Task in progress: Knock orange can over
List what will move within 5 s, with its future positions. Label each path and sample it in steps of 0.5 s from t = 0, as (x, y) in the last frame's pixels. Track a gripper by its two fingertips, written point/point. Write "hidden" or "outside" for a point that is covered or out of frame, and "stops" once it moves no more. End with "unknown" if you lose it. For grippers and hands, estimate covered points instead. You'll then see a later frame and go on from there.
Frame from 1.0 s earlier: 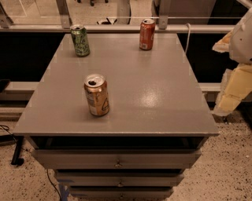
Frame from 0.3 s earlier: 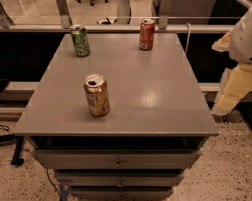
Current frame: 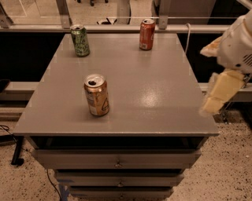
orange can: (97, 95) (97, 95) (97, 95) (97, 95) (97, 95) (95, 95) (100, 86) (108, 75) (111, 77) (121, 88) (126, 91)
gripper: (201, 53)/(202, 113) (161, 65)/(159, 117) (131, 69)/(126, 115) (115, 74)/(110, 118) (96, 79)/(91, 117) (90, 80)/(85, 106) (94, 72)/(89, 92) (99, 63)/(101, 84) (96, 71)/(111, 93) (105, 84)/(122, 103) (110, 90)/(130, 107)

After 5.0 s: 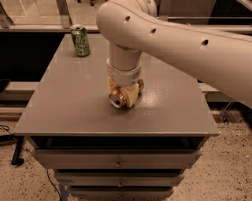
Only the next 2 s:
gripper: (110, 90)/(130, 107) (110, 88)/(130, 105) (107, 80)/(140, 104) (111, 67)/(154, 100) (134, 50)/(168, 90)

